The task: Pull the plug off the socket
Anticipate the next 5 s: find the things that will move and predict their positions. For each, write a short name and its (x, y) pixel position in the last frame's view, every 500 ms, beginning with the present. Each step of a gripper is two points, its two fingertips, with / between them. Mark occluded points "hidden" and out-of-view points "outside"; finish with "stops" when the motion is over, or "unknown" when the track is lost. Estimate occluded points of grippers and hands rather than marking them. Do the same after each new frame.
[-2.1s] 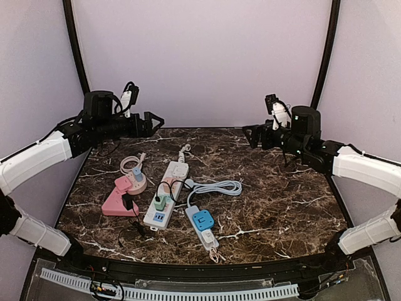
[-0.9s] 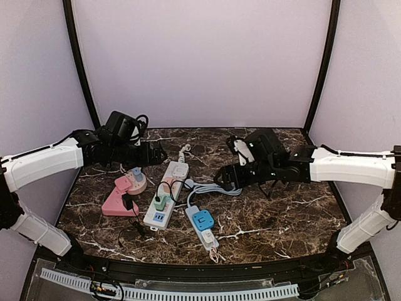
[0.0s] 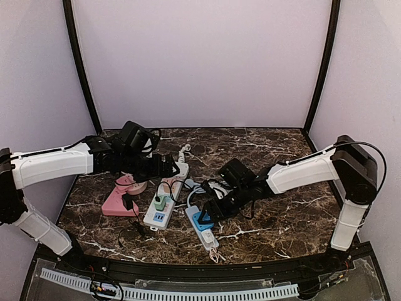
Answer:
blue square plug adapter: (203, 220) (202, 219) (201, 218) (220, 207) (222, 206) stops
light blue power strip: (202, 228) (202, 228) (202, 228) (217, 217) (220, 216) stops
small white charger with cable: (208, 236) (207, 236) (208, 236) (225, 224) (227, 223) (226, 223) (225, 223) (224, 222) (226, 221) stops
robot's left gripper: (156, 176)/(179, 171) (157, 177)/(180, 171) (163, 177)/(184, 172) (195, 178)/(207, 174) (212, 187)/(213, 186) (214, 197)/(214, 197) (213, 198)/(213, 198) stops
robot's right gripper: (200, 222)/(212, 219) (201, 221)/(207, 221) (203, 216)/(205, 216) (223, 204)/(226, 204) (224, 203)/(227, 204) (223, 204)/(225, 204) (222, 203)/(225, 204) (222, 202)/(225, 203) stops

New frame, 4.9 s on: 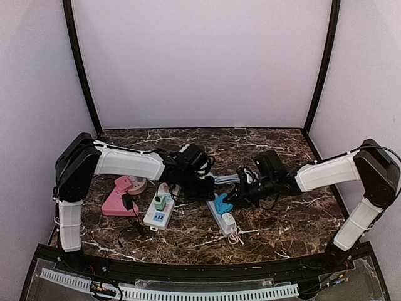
blue square plug adapter: (224, 204) (225, 200) (235, 180) (257, 170) (269, 173) (281, 176) (283, 176) (283, 176) hidden hidden hidden
light blue power strip: (222, 215) (222, 215) (221, 214) (221, 214) (221, 214) (221, 214) (221, 214) (221, 214) (221, 214) (223, 211) (226, 204)
robot's left gripper: (213, 200)/(213, 200) (211, 203)/(211, 203) (211, 203)/(211, 203) (221, 186)/(221, 186) (218, 186)/(218, 186) (217, 189)/(217, 189) (216, 190)/(216, 190) (213, 195)/(213, 195) (215, 194)/(215, 194) (219, 197)/(219, 197) (218, 190)/(219, 190)
robot's right gripper: (224, 201)/(227, 202) (226, 198)/(228, 200) (235, 177)/(237, 179) (269, 155)/(270, 157) (281, 166)/(283, 168) (286, 165)/(290, 171) (279, 163)/(287, 169) (241, 198)/(254, 198) (219, 222)/(235, 217) (223, 223)/(229, 221) (227, 207)/(234, 205)

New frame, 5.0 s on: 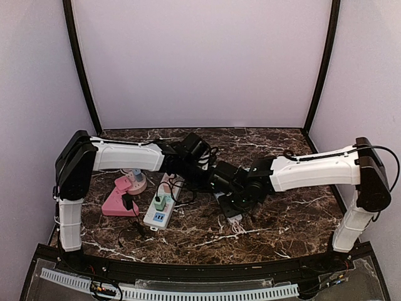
light blue power strip: (226, 204) (225, 195) (222, 199) stops
robot's right gripper: (227, 209)/(234, 207) (223, 201)/(229, 199) (219, 203)/(230, 200) (222, 206)/(229, 203) (225, 205)/(231, 202) (225, 204)/(231, 201) (225, 204)/(231, 202) (224, 206)/(230, 203) (226, 205)/(232, 202) (226, 205)/(232, 203) (224, 193)/(230, 191)

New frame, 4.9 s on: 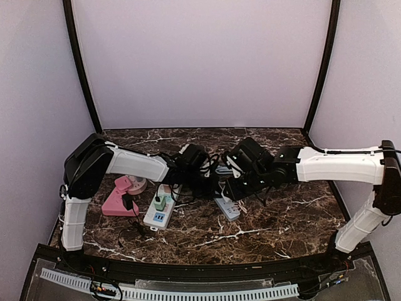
small white charger with cable: (227, 196) (243, 187) (260, 160) (266, 147) (272, 150) (277, 151) (278, 152) (278, 152) (278, 152) (278, 152) hidden
robot's left gripper: (221, 198)/(221, 198) (222, 197)/(222, 197) (221, 183)/(221, 183) (199, 155)/(199, 155) (192, 167)/(193, 167) (190, 166)/(191, 166) (188, 167)/(189, 167) (171, 171)/(175, 170) (155, 173)/(158, 172) (153, 191)/(155, 191) (162, 200)/(164, 200)
robot's right gripper: (225, 193)/(231, 191) (241, 183)/(247, 181) (264, 145)/(268, 147) (265, 143)/(269, 146) (273, 145)/(277, 149) (280, 142)/(287, 148) (280, 132)/(295, 138) (247, 142)/(263, 147) (203, 154)/(219, 157) (181, 162)/(197, 166) (177, 170)/(192, 174)

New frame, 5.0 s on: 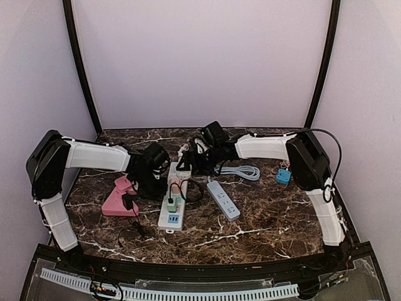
white square plug adapter: (184, 171) (184, 171) (184, 170) (183, 170) (182, 170) (181, 169) (181, 169) (182, 169) (181, 168) (180, 165) (200, 149)
robot's left gripper: (162, 200)/(163, 199) (165, 198)/(167, 198) (164, 195)/(166, 195) (163, 183)/(165, 183) (167, 176)/(169, 176) (170, 171)/(171, 170) (171, 169)/(172, 169) (172, 168)/(172, 168) (172, 168)/(173, 168) (173, 168)/(173, 168) (174, 161)/(174, 161)
robot's right gripper: (177, 169)/(192, 173) (177, 170)/(191, 174) (178, 171)/(189, 176) (179, 170)/(187, 174) (179, 169)/(186, 173) (179, 171)/(185, 174) (181, 170)/(184, 172) (182, 171)/(184, 173) (181, 170)/(183, 172) (179, 164)/(180, 166) (193, 147)/(195, 150)

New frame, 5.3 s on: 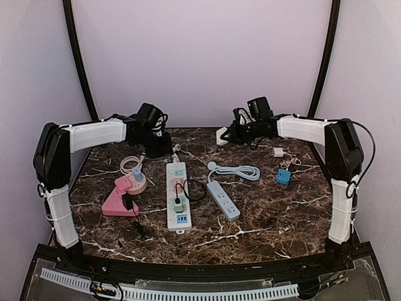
long white power strip: (179, 197) (179, 197) (179, 197) (179, 197) (179, 197) (179, 197) (182, 196) (189, 195) (195, 194) stops
white square plug adapter: (222, 136) (251, 146) (257, 151) (255, 154) (250, 157) stops
robot's left gripper: (173, 154)/(173, 154) (163, 172)/(164, 171) (164, 175)/(165, 175) (166, 175)/(167, 175) (166, 174)/(167, 174) (165, 179)/(166, 178) (165, 189)/(165, 189) (166, 197)/(166, 197) (185, 200)/(185, 200) (178, 194)/(178, 194) (161, 182)/(161, 182)
robot's right gripper: (222, 138)/(224, 139) (252, 147)/(256, 146) (257, 154)/(260, 153) (254, 151)/(260, 150) (248, 152)/(254, 151) (241, 154)/(249, 153) (215, 159)/(227, 156) (203, 159)/(215, 157) (191, 159)/(203, 157) (185, 167)/(197, 164) (170, 183)/(183, 177)

